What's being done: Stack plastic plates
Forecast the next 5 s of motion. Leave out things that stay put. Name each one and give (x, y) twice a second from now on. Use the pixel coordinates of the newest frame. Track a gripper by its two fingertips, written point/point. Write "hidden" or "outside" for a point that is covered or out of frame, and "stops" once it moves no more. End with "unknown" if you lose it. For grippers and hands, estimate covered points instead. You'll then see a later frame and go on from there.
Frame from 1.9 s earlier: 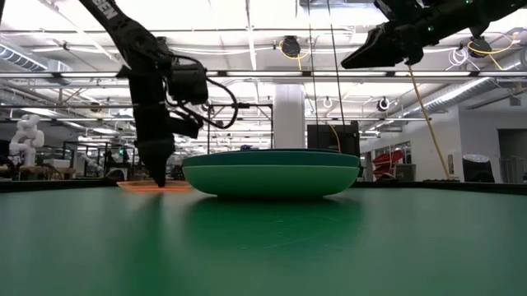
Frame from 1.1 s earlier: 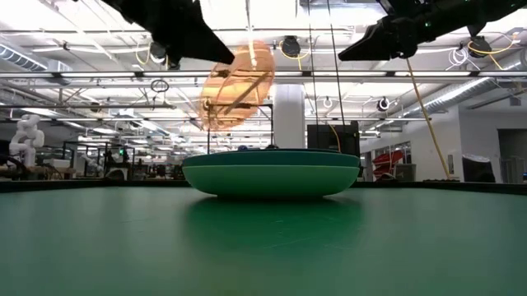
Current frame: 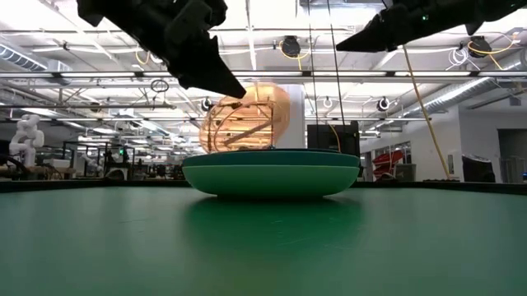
robot's left gripper: (245, 94)/(245, 93) (245, 100)/(247, 98) (208, 85)/(208, 86) (188, 78)/(188, 80) (167, 75)/(168, 76) stops
robot's right gripper: (336, 46)/(335, 47) (337, 50)/(336, 52) (309, 64)/(312, 67) (280, 104)/(285, 106) (288, 150)/(295, 153) (286, 167)/(293, 169) (282, 184)/(290, 185) (280, 182)/(288, 183) (276, 186)/(284, 188) (271, 185)/(273, 186) (268, 173)/(268, 173)

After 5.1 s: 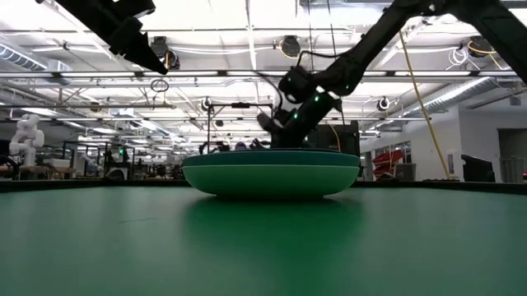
robot's left gripper: (165, 72)/(166, 73) (165, 72)/(166, 73) (167, 69)/(169, 69) (172, 66)/(173, 64) (191, 76)/(191, 74) (172, 62)/(171, 61) (149, 60)/(149, 58) (139, 82)/(138, 80) (132, 71)/(131, 68) (138, 84)/(138, 81) (138, 101)/(137, 99)
robot's right gripper: (267, 165)/(267, 165) (262, 111)/(262, 111) (279, 138)/(279, 138) (273, 134)/(277, 137) (278, 126)/(278, 129) (331, 100)/(328, 104) (370, 100)/(366, 104) (383, 109)/(381, 112) (389, 102)/(387, 103) (393, 102)/(391, 103) (395, 114)/(394, 114)

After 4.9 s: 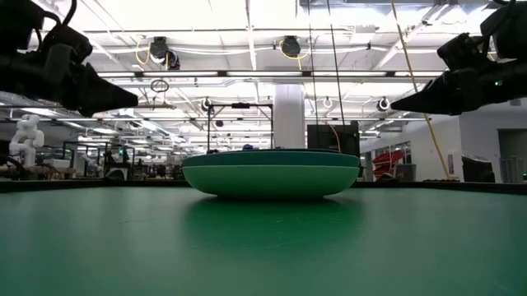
robot's left gripper: (138, 101)/(137, 98) (138, 99)/(138, 96) (138, 99)/(138, 96) (138, 99)/(138, 97) (138, 99)/(138, 97) (138, 99)/(138, 96) (138, 99)/(138, 96) (133, 77)/(133, 72) stops
robot's right gripper: (395, 114)/(394, 114) (395, 116)/(394, 116) (397, 102)/(395, 102) (398, 95)/(397, 97) (400, 90)/(398, 95) stops

